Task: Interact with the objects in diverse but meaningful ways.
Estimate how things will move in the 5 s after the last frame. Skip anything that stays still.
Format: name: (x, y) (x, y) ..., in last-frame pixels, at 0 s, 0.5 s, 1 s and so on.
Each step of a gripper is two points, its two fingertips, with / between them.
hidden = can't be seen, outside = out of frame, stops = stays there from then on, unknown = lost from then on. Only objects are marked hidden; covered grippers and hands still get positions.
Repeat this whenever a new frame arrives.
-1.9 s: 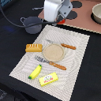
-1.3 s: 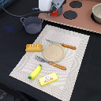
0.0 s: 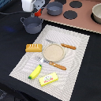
red toy strawberry: (38, 13) (37, 14) (36, 15) (37, 18) (36, 20) (34, 25) (34, 26) (34, 26) (34, 26) (34, 26) hidden
gripper: (34, 14)/(37, 10) (32, 16)/(36, 12) (33, 16)/(36, 12) (33, 19)/(36, 15) (32, 20)/(36, 16) (31, 22)/(37, 15) (32, 12)/(39, 5) (32, 13)/(41, 6) (32, 19)/(42, 12) (31, 28)/(42, 20) (31, 35)/(42, 27)

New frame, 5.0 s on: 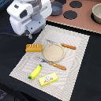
toy bread loaf: (34, 48) (34, 48) (34, 48) (34, 48) (34, 48) (34, 47) (36, 46) (39, 41) (47, 42) (49, 47) (49, 50)
gripper: (31, 35)/(42, 27) (33, 42)/(40, 32) (36, 43)/(37, 32) (35, 47)/(37, 36) (34, 50)/(36, 39) (34, 51)/(34, 43) (35, 47)/(36, 41) (39, 42)/(39, 36) (46, 43)/(46, 37) (50, 48)/(49, 41) (50, 51)/(49, 44)

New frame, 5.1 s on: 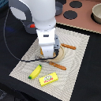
toy bread loaf: (49, 50) (52, 50) (54, 51) (56, 51) stops
gripper: (49, 51)/(49, 45) (53, 51)/(52, 44) (55, 52)/(55, 45) (57, 52)/(57, 44) (62, 47)/(61, 35) (54, 53)/(55, 40) (46, 62)/(45, 49) (41, 69)/(35, 56) (38, 72)/(30, 60) (39, 71)/(30, 61) (39, 72)/(30, 61)

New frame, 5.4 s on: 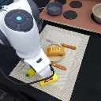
yellow toy banana: (33, 70) (36, 68) (40, 59) (46, 46) (54, 35) (59, 26) (62, 20) (59, 23) (56, 26) (55, 30) (54, 32)
gripper: (37, 69)/(32, 64) (37, 68)/(35, 66) (44, 57)/(41, 55) (49, 44)/(46, 42) (57, 33)/(54, 32) (62, 25)/(58, 24) (65, 19)/(61, 18) (62, 21)/(58, 20) (59, 25)/(56, 24) (58, 28)/(55, 27) (62, 28)/(52, 26)

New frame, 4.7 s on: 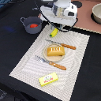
gripper: (59, 28)/(54, 27) (64, 26)/(53, 25) (68, 29)/(54, 27) (70, 37)/(55, 34) (66, 51)/(52, 45) (61, 63)/(50, 53) (61, 71)/(52, 58) (60, 78)/(53, 64) (53, 83)/(47, 68) (50, 84)/(45, 70) (49, 81)/(47, 74)

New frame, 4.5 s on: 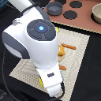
yellow butter box: (48, 79) (48, 79) (47, 77) (41, 73) (34, 67) (30, 63) (25, 60) hidden (14, 61) stops
gripper: (50, 84)/(45, 70) (49, 81)/(47, 74) (49, 79)/(47, 74) (42, 74)/(40, 68) (35, 67)/(33, 62) (30, 64)/(28, 58) (25, 60)/(24, 55) (21, 60)/(20, 55) (15, 61)/(14, 56) (14, 60)/(13, 48) (15, 47)/(13, 34)

